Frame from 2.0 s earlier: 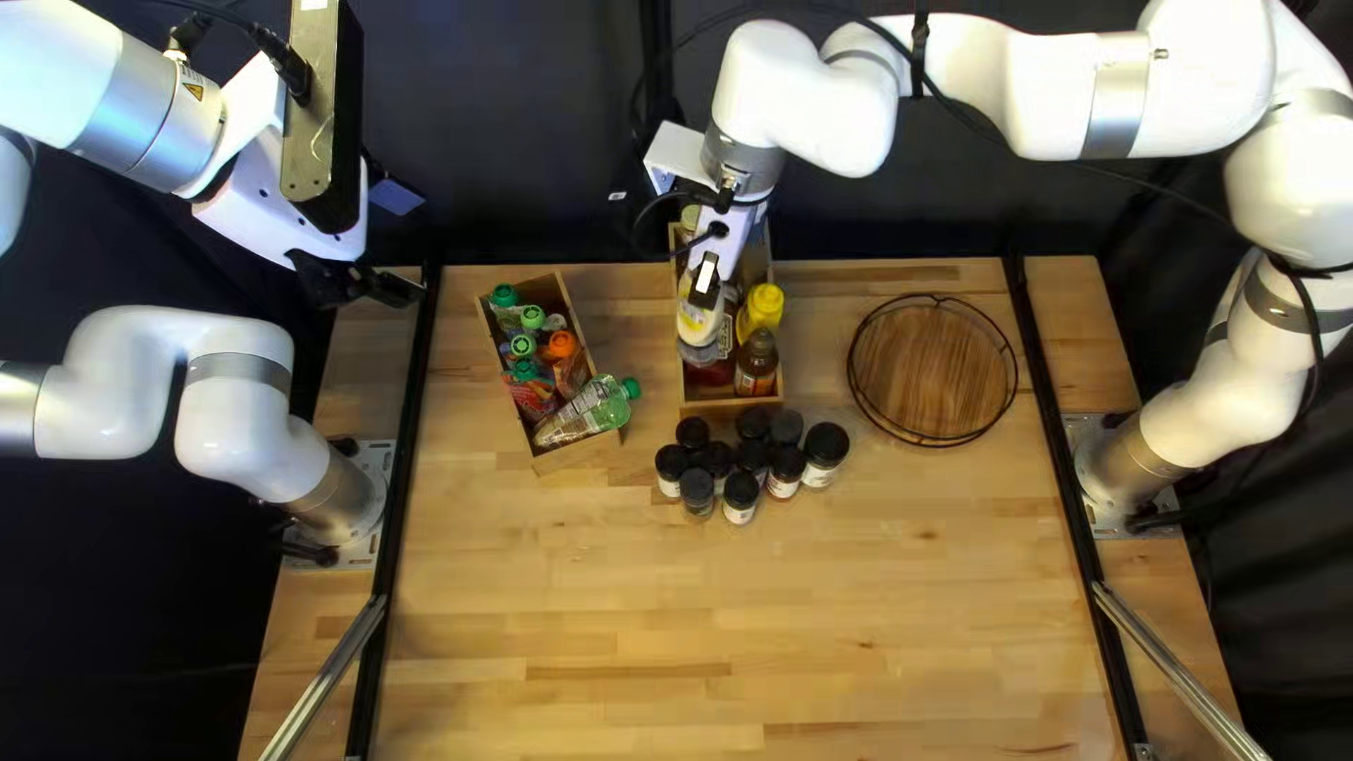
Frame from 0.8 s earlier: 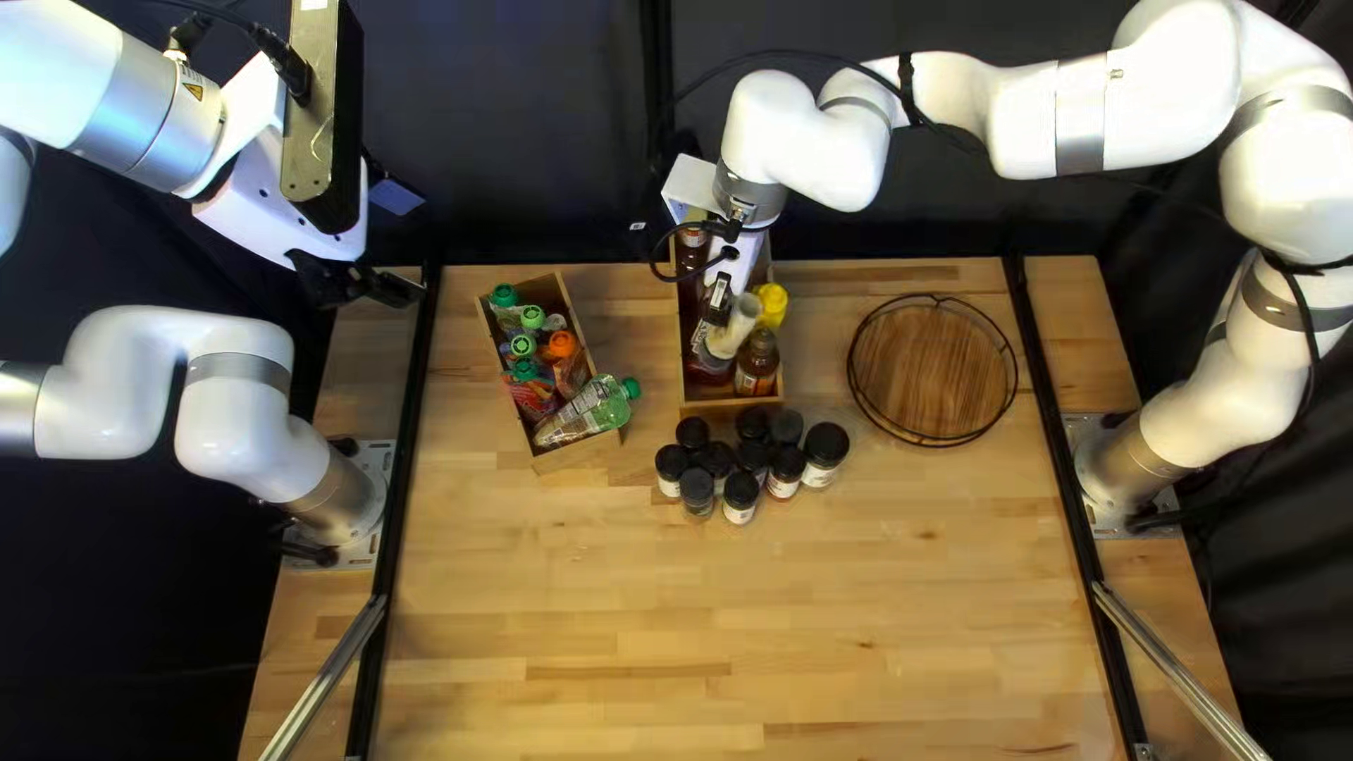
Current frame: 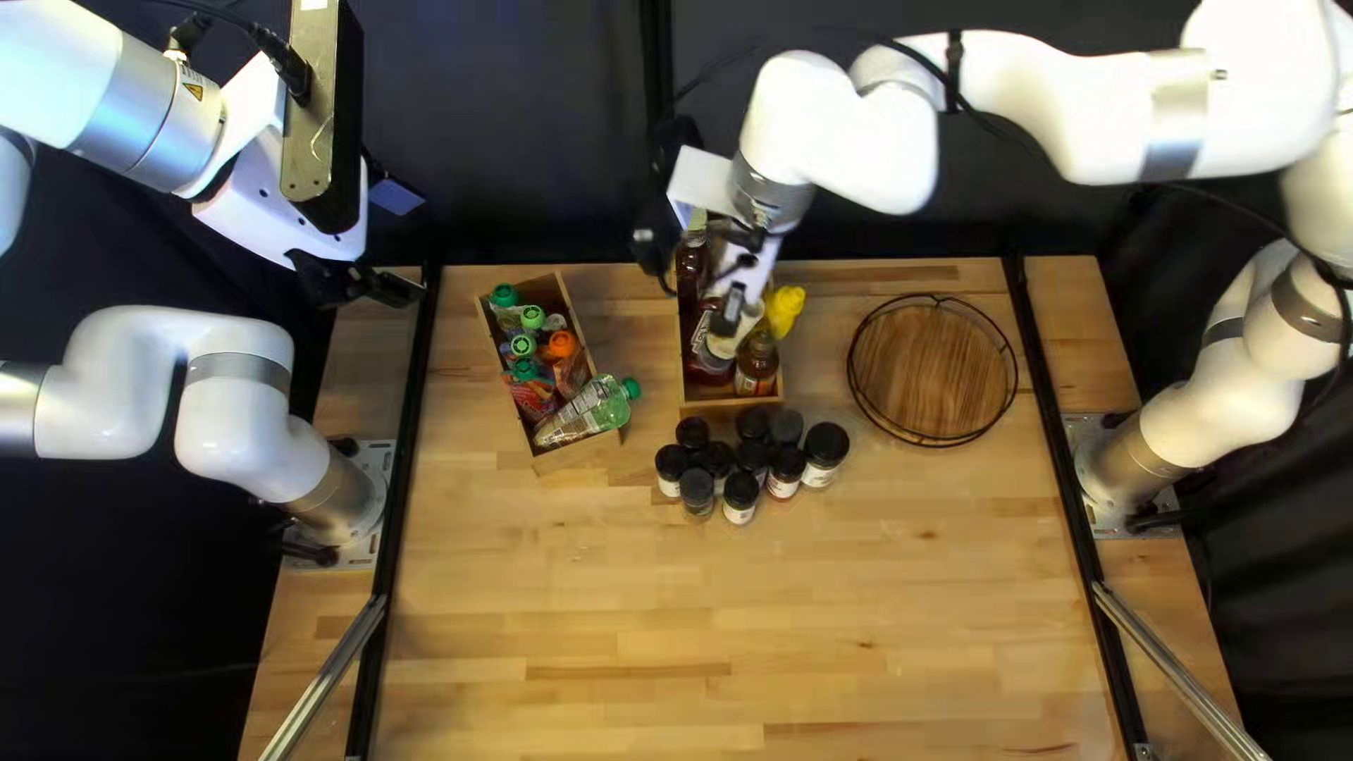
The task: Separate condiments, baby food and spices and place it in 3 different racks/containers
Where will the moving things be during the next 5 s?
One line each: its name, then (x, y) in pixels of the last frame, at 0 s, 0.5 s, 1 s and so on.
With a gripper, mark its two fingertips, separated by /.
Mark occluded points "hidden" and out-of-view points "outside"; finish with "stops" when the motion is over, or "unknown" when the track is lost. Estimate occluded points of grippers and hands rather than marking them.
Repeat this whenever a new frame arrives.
large black-lidded spice jar: (822, 454) (822, 454) (822, 454) (822, 454) (822, 454) (822, 453) (864, 411) (903, 344) (916, 319) stops
robot's right gripper: (725, 333)/(737, 270) (801, 454)/(792, 378) (852, 479)/(844, 404) (851, 465)/(845, 398) (837, 473)/(832, 408) (829, 448)/(829, 448) (875, 396)/(875, 396) (912, 313)/(912, 313) (925, 298)/(925, 298) (925, 299)/(925, 299) (907, 302)/(907, 302)

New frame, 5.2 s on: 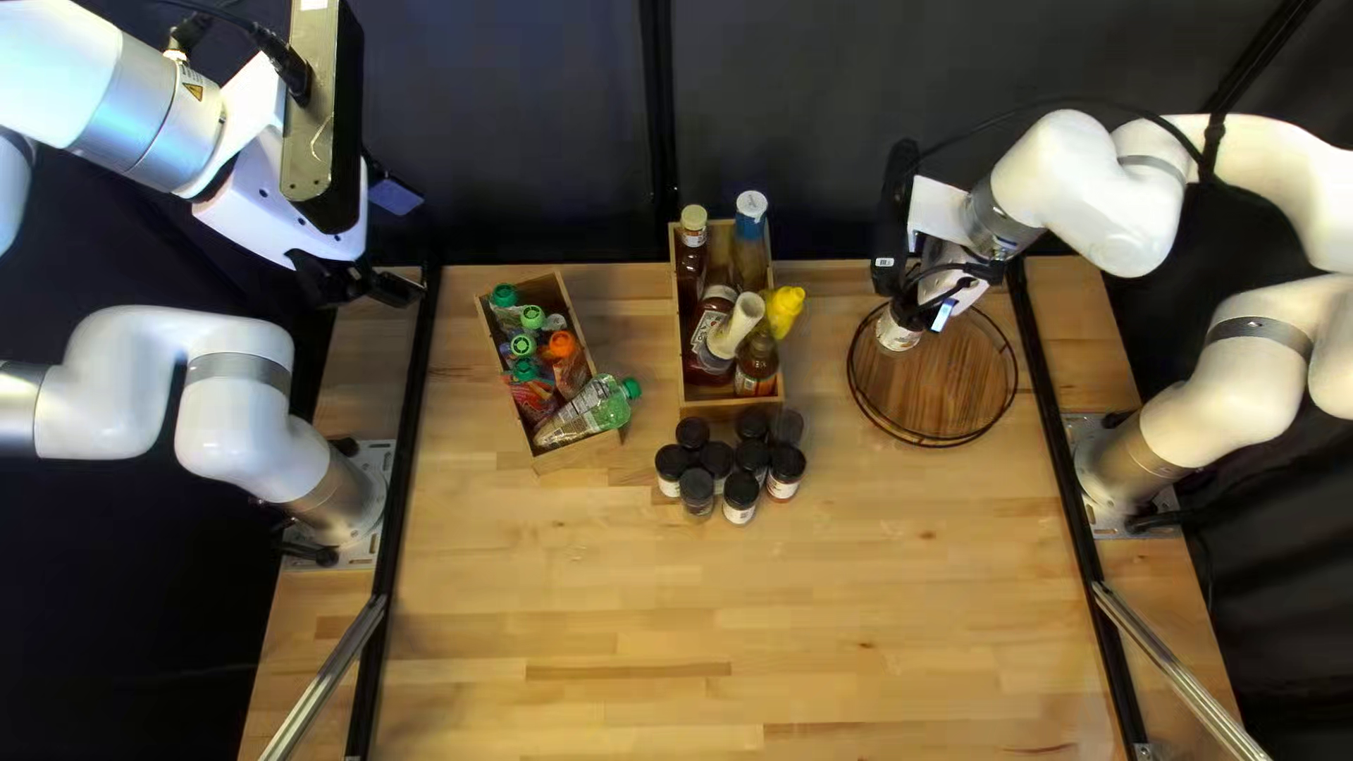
large black-lidded spice jar: (903, 321) (915, 313) (905, 311) (888, 311) (916, 305) (922, 307) (919, 320) (910, 369) (930, 394) (939, 408) (934, 408)
robot's right gripper: (912, 300)/(912, 300) (921, 292)/(921, 292) (922, 292)/(922, 292) (889, 291)/(889, 291) (921, 283)/(921, 283) (927, 287)/(927, 287) (924, 306)/(937, 260) (919, 312)/(935, 262) (919, 312)/(934, 262) (898, 313)/(903, 257) (868, 379)/(857, 311)

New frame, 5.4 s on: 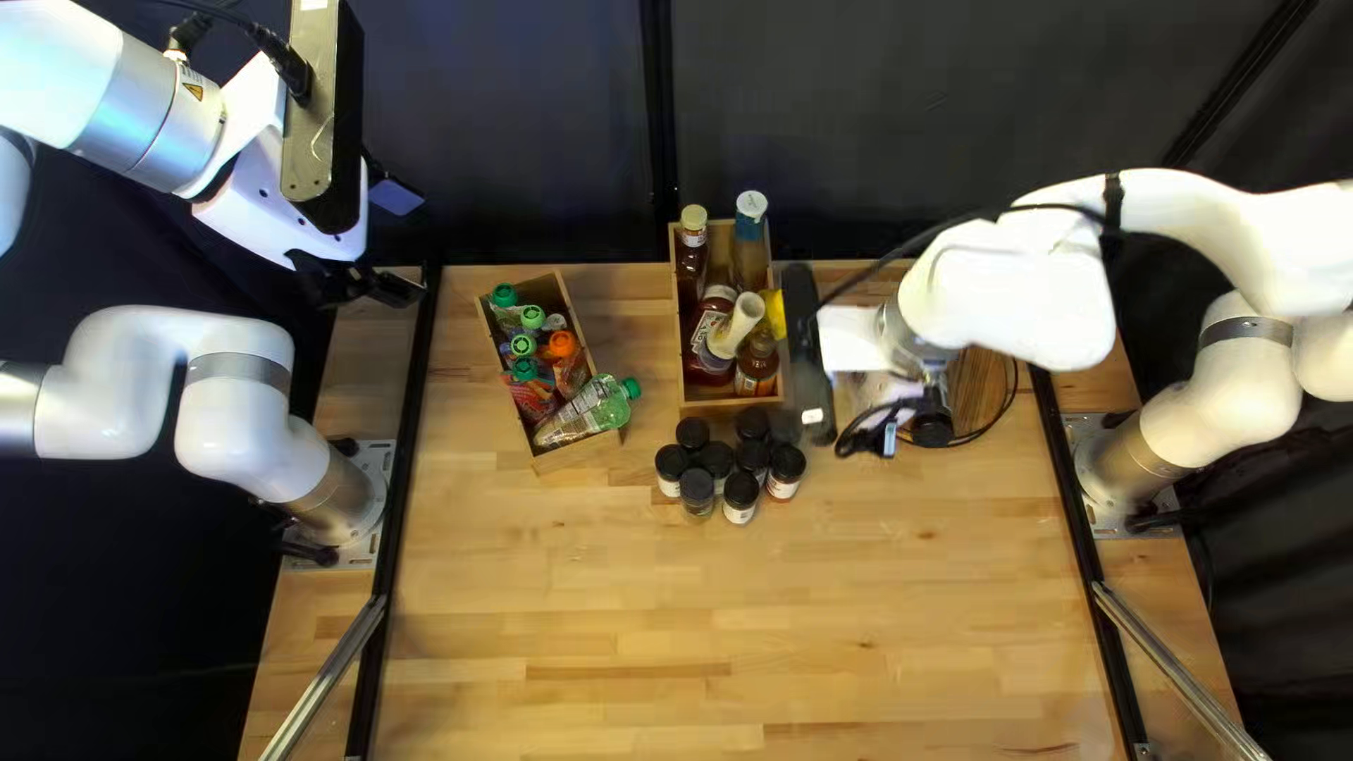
red spice jar with black lid: (784, 471) (784, 471) (784, 471) (784, 471) (780, 470) (787, 469) (829, 429) (874, 362) (891, 321) (889, 334) (886, 344)
robot's right gripper: (854, 440)/(842, 367) (837, 471)/(833, 401) (813, 488)/(822, 423) (793, 499)/(812, 437) (773, 490)/(790, 439) (794, 465)/(794, 465) (837, 419)/(837, 419) (886, 323)/(886, 323) (900, 298)/(900, 298) (897, 320)/(898, 319) (888, 344)/(917, 297)

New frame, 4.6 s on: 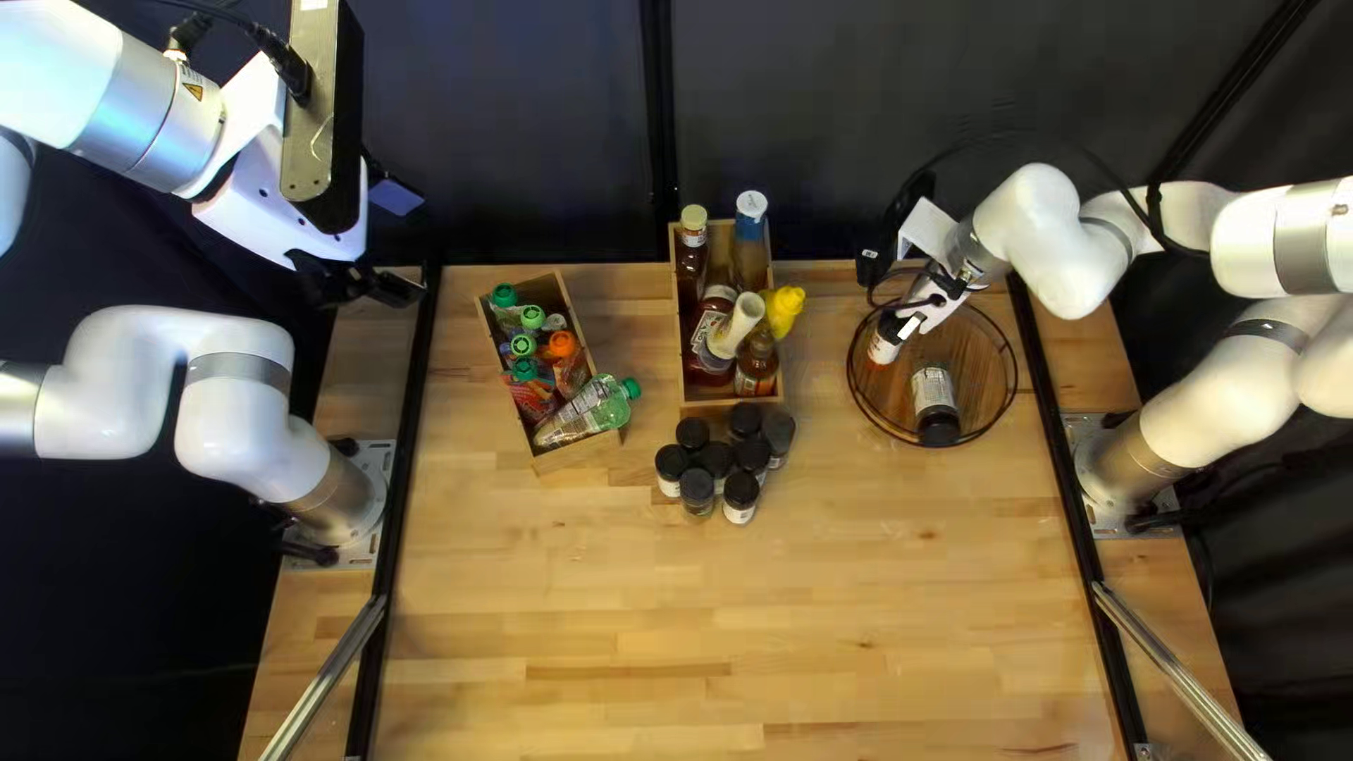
robot's right gripper: (894, 330)/(905, 311) (889, 344)/(917, 296) (863, 385)/(883, 325) (846, 431)/(849, 359) (846, 431)/(849, 359) (839, 427)/(835, 351) (844, 437)/(822, 365) (832, 438)/(809, 372) (823, 450)/(798, 389) (805, 459)/(780, 399) (782, 434)/(781, 433)

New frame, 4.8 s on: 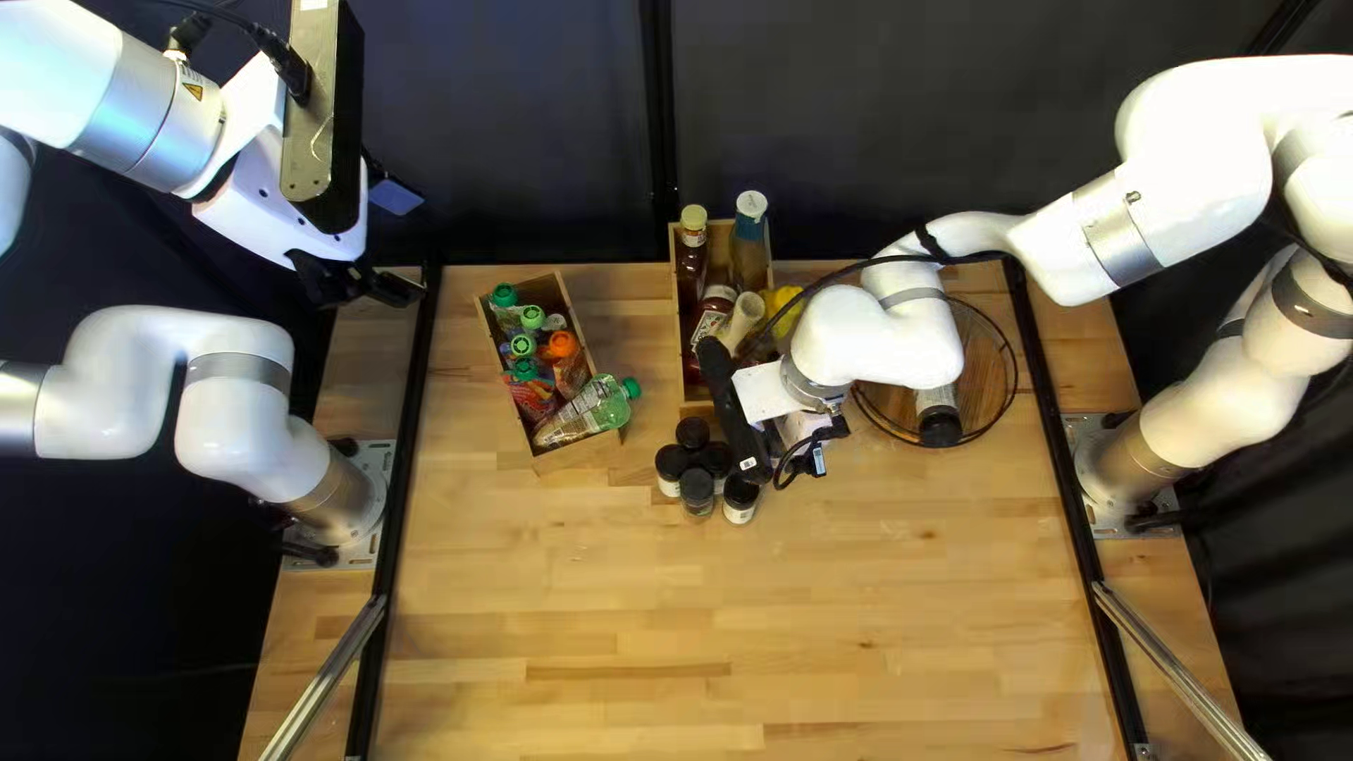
gray-lidded dark spice jar: (776, 438) (799, 420) (848, 360) (911, 287) (928, 278) (924, 293) (922, 300) stops
robot's right gripper: (782, 438)/(779, 430) (793, 424)/(793, 424) (864, 343)/(864, 343) (926, 263)/(926, 263) (946, 256)/(946, 256) (936, 273)/(936, 273) (931, 290)/(931, 290) (941, 315)/(930, 259) (929, 336)/(913, 274) (888, 456)/(865, 387) (838, 539)/(810, 466)

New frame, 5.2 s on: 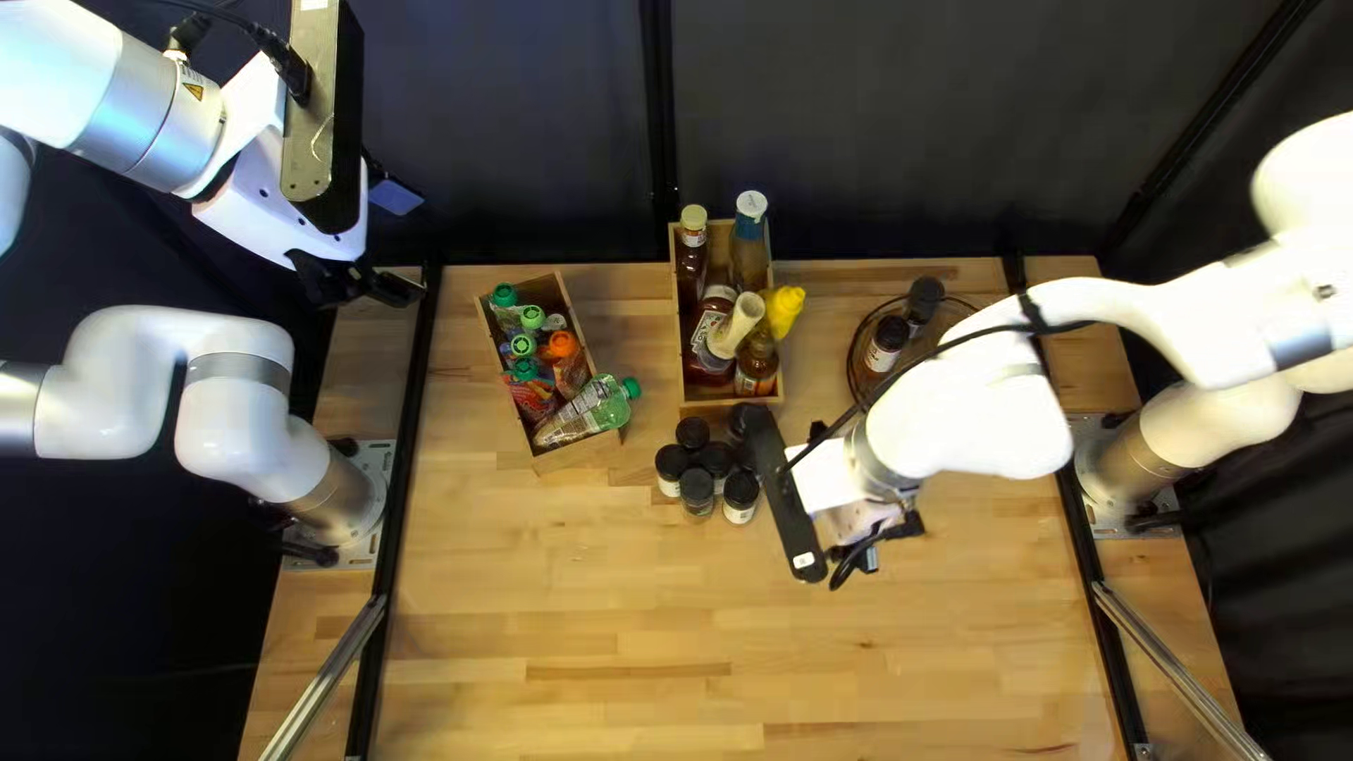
white spice jar with black lid: (740, 497) (740, 497) (740, 497) (739, 497) (739, 497) (750, 498) (806, 452) (869, 390) (888, 374) stops
robot's right gripper: (831, 547)/(805, 475) (808, 563)/(787, 492) (784, 546)/(770, 477) (766, 528)/(752, 461) (750, 518)/(737, 462) (749, 491)/(749, 491) (818, 444)/(818, 444) (895, 359)/(895, 359) (909, 358)/(909, 358) (911, 364)/(911, 364) (907, 389)/(908, 345)

